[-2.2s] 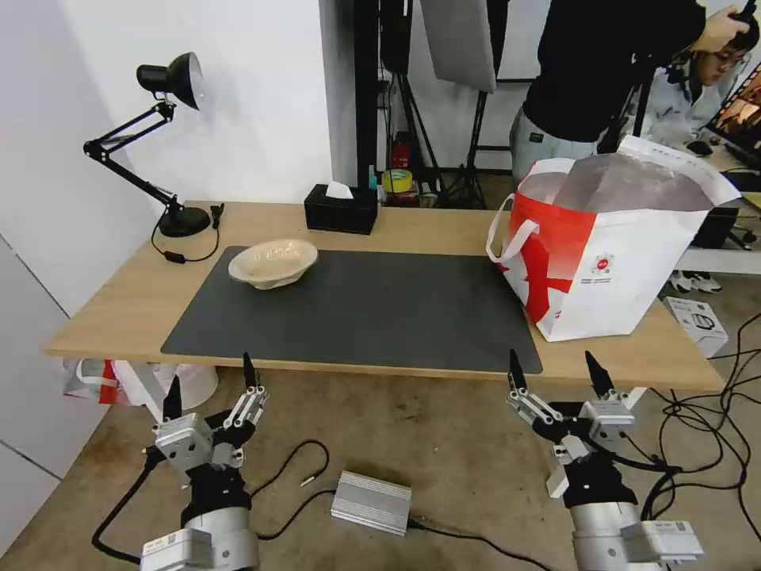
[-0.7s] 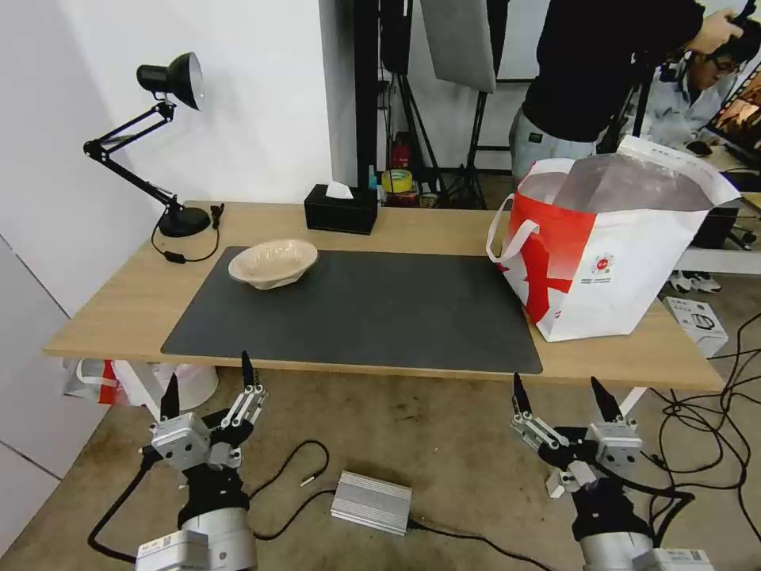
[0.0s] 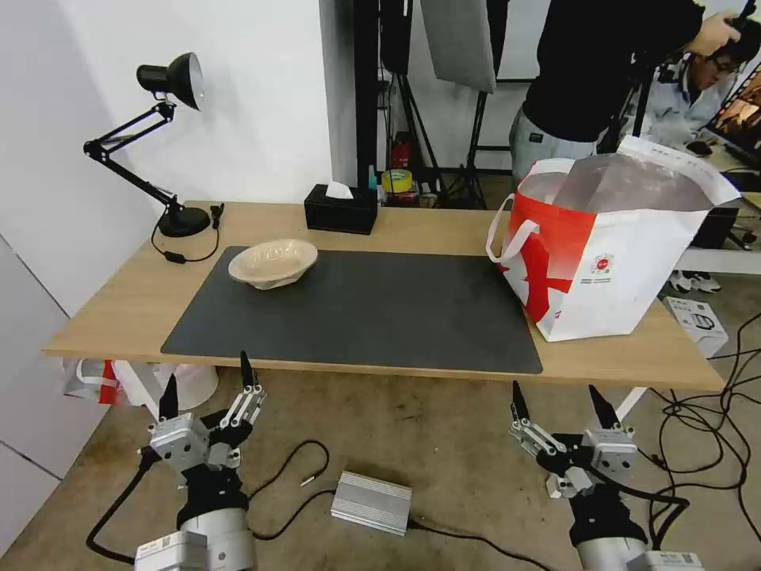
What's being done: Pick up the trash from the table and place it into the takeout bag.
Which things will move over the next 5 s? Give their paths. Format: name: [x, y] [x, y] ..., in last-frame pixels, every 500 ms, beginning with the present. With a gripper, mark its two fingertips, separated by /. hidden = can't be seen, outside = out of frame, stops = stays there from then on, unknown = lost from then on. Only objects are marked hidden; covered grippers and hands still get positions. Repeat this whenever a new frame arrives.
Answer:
robot's left gripper: [172, 382]/[244, 355] [171, 382]/[244, 355] [172, 382]/[245, 355] [161, 383]/[233, 353] [171, 389]/[229, 353] [172, 375]/[223, 336] [178, 348]/[221, 308] [200, 328]/[235, 285] [206, 316]/[240, 274] [199, 313]/[234, 271] [207, 305]/[241, 263]

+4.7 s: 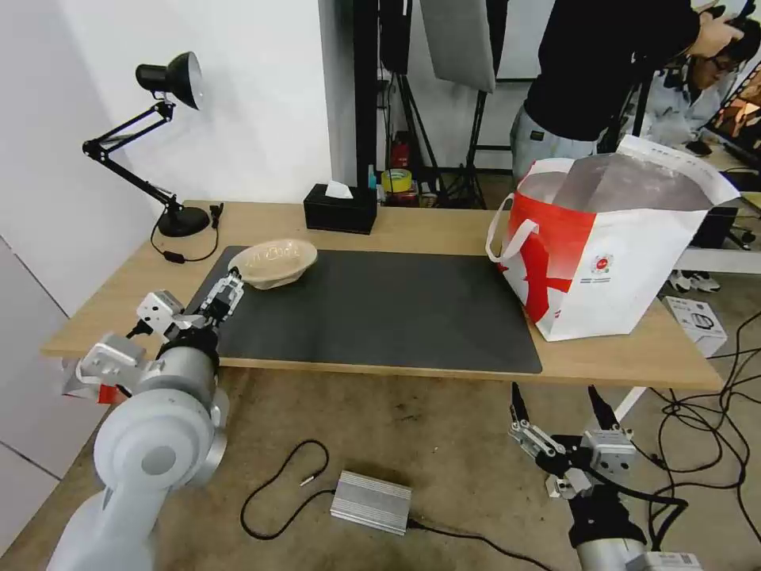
robot's left gripper: [202, 310]/[236, 268] [207, 304]/[241, 262] [208, 302]/[242, 261] [213, 303]/[245, 262] [218, 295]/[250, 255] [227, 292]/[258, 253] [235, 288]/[266, 249] [244, 282]/[275, 244] stops

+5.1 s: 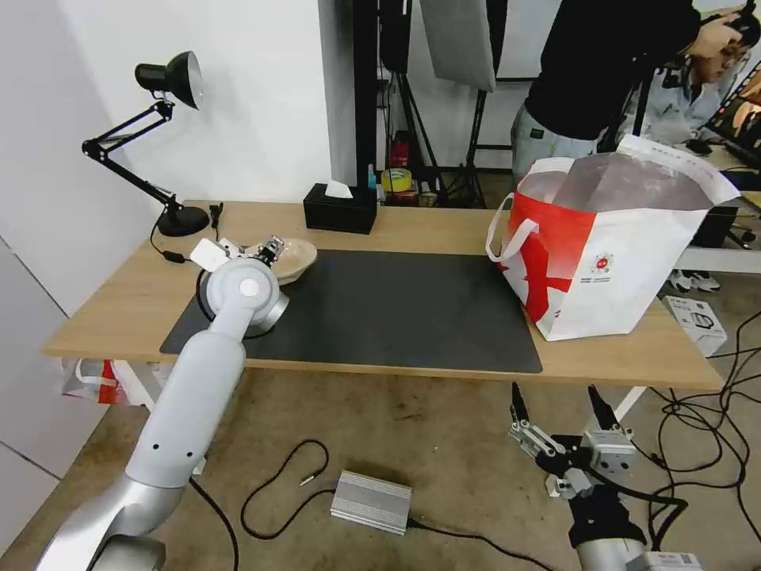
beige disposable bowl: [272, 263] [272, 263] [272, 263] [272, 263] [272, 263] [275, 260] [282, 255] [288, 246] [287, 243] [298, 205] [316, 165]
robot's left gripper: [246, 280]/[274, 243] [245, 284]/[273, 247] [248, 285]/[275, 249] [250, 288]/[276, 253] [257, 287]/[283, 252] [265, 281]/[285, 252] [274, 268]/[280, 258] [277, 264]/[277, 264] [277, 256]/[278, 256] [286, 217]/[286, 217] [302, 180]/[302, 180]

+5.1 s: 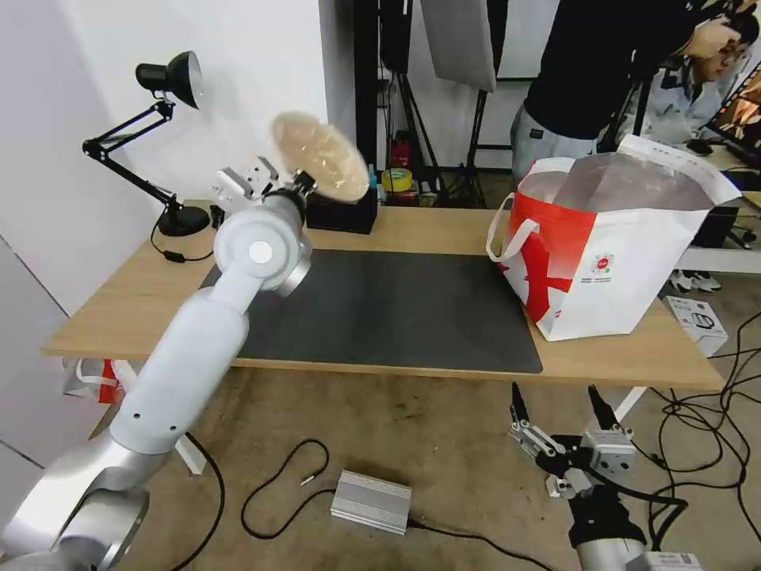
beige disposable bowl: [320, 157] [377, 128] [434, 103] [487, 96] [540, 89] [551, 114] [549, 137] [547, 159] [553, 161] hidden hidden
robot's left gripper: [308, 171]/[309, 171] [369, 138]/[369, 138] [420, 123]/[420, 122] [481, 107]/[481, 107] [518, 110]/[518, 110] [525, 136]/[526, 136] [519, 162]/[519, 162] [517, 177]/[517, 177] [527, 180]/[527, 180] [528, 174]/[548, 171] [512, 172]/[564, 166]

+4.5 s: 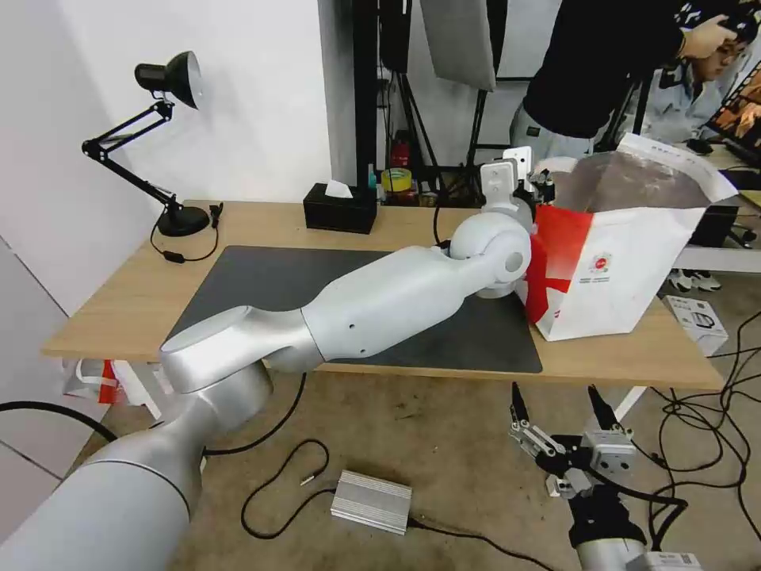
robot's left gripper: [528, 174]/[548, 171] [512, 172]/[564, 166] [481, 141]/[545, 131] [383, 123]/[446, 114] [304, 159]/[367, 152] [228, 214]/[295, 210] [215, 262]/[286, 260] [212, 305]/[286, 305] [211, 333]/[286, 330] [204, 359]/[281, 355] [222, 373]/[296, 370]

